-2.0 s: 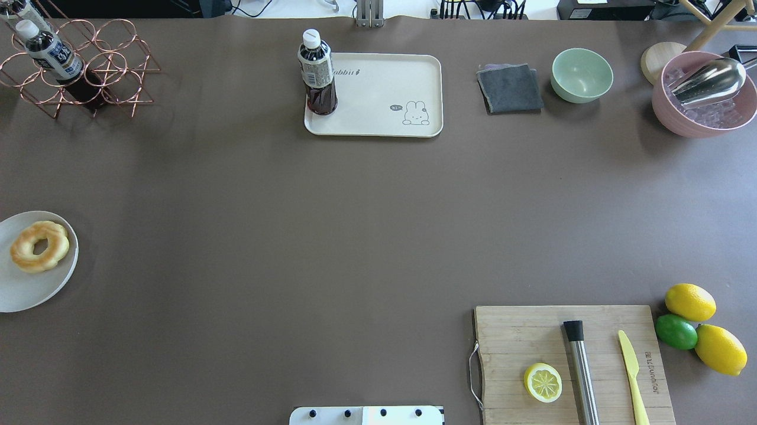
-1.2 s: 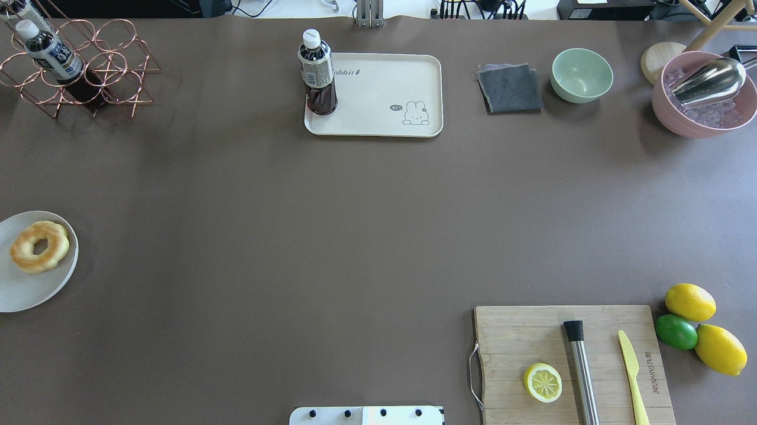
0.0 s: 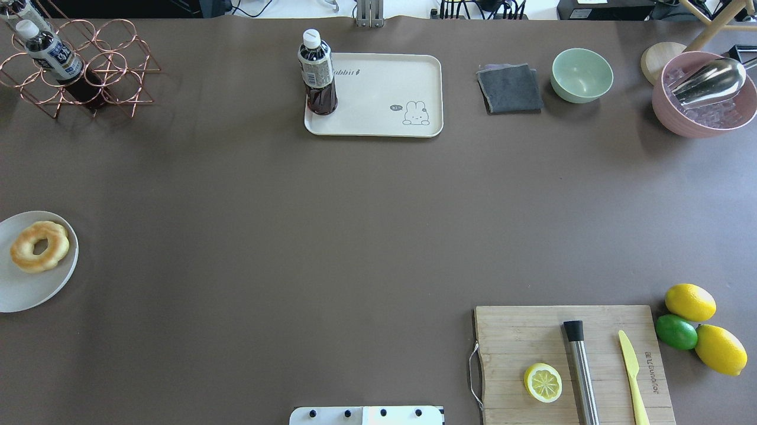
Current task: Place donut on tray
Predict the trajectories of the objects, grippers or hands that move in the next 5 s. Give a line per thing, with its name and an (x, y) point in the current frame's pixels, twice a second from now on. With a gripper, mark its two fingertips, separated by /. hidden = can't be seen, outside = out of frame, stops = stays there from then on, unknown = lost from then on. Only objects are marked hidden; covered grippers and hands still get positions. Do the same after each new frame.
white round plate: (25, 262) (25, 262) (25, 262) (27, 262) (30, 262) (33, 262) (69, 229) (143, 193) (239, 181) (346, 212) (410, 219)
golden ring donut: (40, 247) (40, 247) (40, 247) (43, 247) (46, 247) (49, 248) (84, 214) (155, 179) (244, 165) (347, 194) (408, 201)
robot's left gripper: outside outside outside outside outside/(1, 254) outside/(1, 254) (22, 231)/(24, 231) (100, 198)/(101, 198) (193, 185)/(195, 184) (289, 219)/(291, 218) (363, 237)/(365, 236)
robot's right gripper: outside outside outside outside outside outside outside outside (703, 149)/(741, 163) (611, 157)/(650, 179) (548, 172)/(583, 198)

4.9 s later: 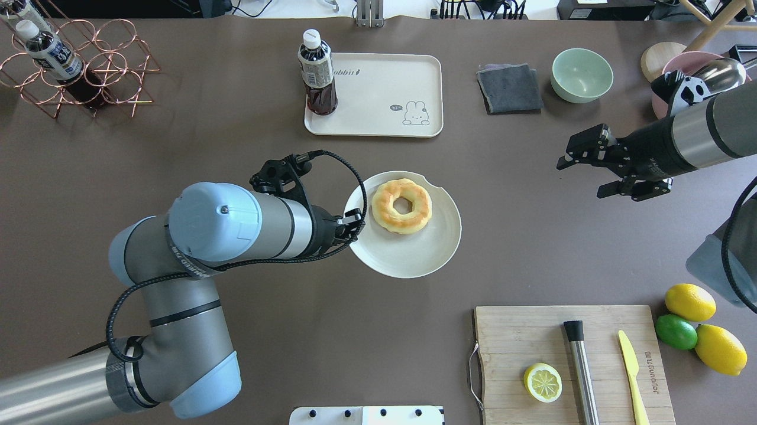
white round plate: (403, 224) (432, 203) (442, 195) (441, 195) (443, 195) (444, 197) (442, 196) (441, 196) (441, 182) (442, 155) (443, 127)
golden ring donut: (402, 205) (428, 185) (437, 177) (437, 177) (438, 176) (441, 178) (437, 177) (434, 177) (437, 163) (440, 138) (443, 113)
robot's left gripper: (351, 238)/(353, 237) (384, 224)/(386, 222) (393, 218)/(395, 217) (392, 218)/(394, 217) (394, 218)/(396, 217) (396, 221)/(398, 220) (396, 223)/(398, 222) (396, 224)/(398, 222) (379, 230)/(397, 220) (313, 225)/(357, 204) (229, 210)/(272, 197)
robot's right gripper: (558, 166)/(595, 192) (519, 204)/(547, 225) (493, 229)/(522, 251) (488, 231)/(512, 249) (483, 226)/(504, 244) (476, 218)/(490, 232) (478, 220)/(487, 229) (481, 222)/(483, 224) (483, 222)/(485, 224) (484, 216)/(486, 218) (472, 166)/(474, 169)

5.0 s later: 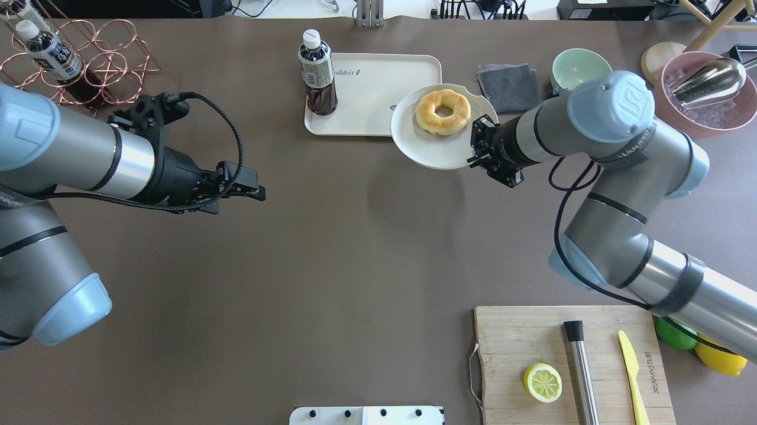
white round plate: (444, 126) (418, 90) (399, 80) (393, 86) stops
golden ring donut: (444, 112) (423, 77) (405, 68) (398, 76) stops
robot's left gripper: (226, 209)/(268, 197) (191, 206)/(232, 196) (190, 205)/(231, 195) (192, 202)/(234, 192) (184, 199)/(225, 190) (106, 191)/(146, 191) outside/(29, 167) outside outside outside outside
robot's right gripper: (471, 164)/(472, 166) (437, 118)/(438, 120) (416, 113)/(417, 115) (401, 115)/(407, 127) (416, 98)/(438, 132) (525, 116)/(556, 144) (700, 156)/(743, 170) outside outside outside outside

